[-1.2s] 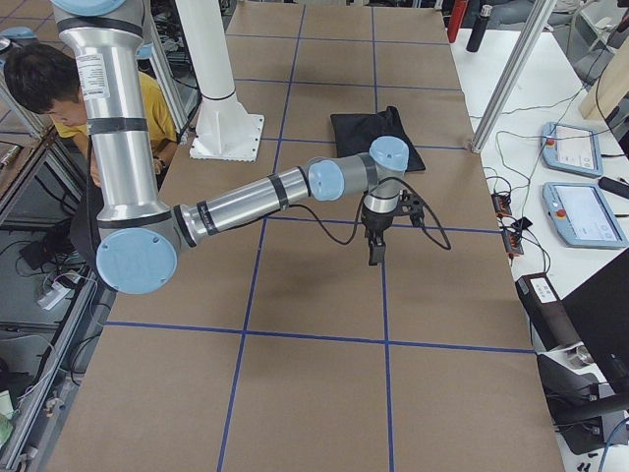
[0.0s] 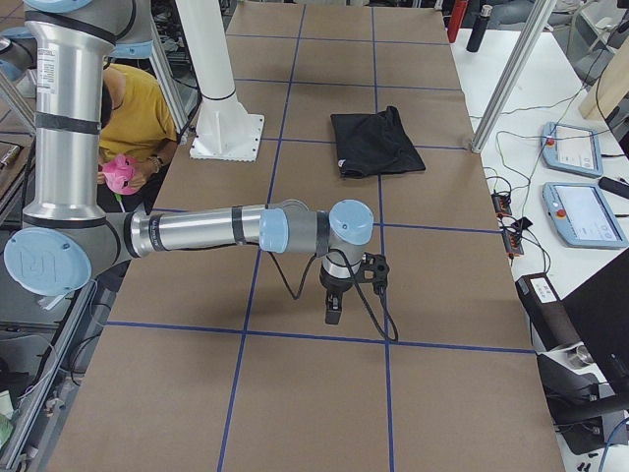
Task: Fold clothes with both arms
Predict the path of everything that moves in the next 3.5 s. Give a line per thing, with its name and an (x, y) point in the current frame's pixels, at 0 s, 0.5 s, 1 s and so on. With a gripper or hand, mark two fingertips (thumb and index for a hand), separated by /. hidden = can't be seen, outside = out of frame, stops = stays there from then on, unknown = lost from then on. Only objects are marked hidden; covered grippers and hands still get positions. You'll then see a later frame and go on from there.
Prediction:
hand on the left: (106, 174)/(107, 181) (106, 171)/(106, 181) (105, 168)/(105, 181) (105, 167)/(105, 182) (104, 166)/(105, 182) (103, 165)/(105, 183) (105, 161)/(108, 179) (106, 157)/(110, 175)
hand on the right: (133, 167)/(126, 184) (130, 167)/(122, 183) (126, 166)/(118, 181) (125, 166)/(115, 181) (125, 166)/(112, 182) (125, 166)/(110, 182) (125, 159)/(112, 178) (125, 153)/(113, 174)
robot's right gripper: (330, 288)/(329, 320) (329, 289)/(328, 321) (318, 294)/(314, 329) (309, 301)/(307, 337) stops

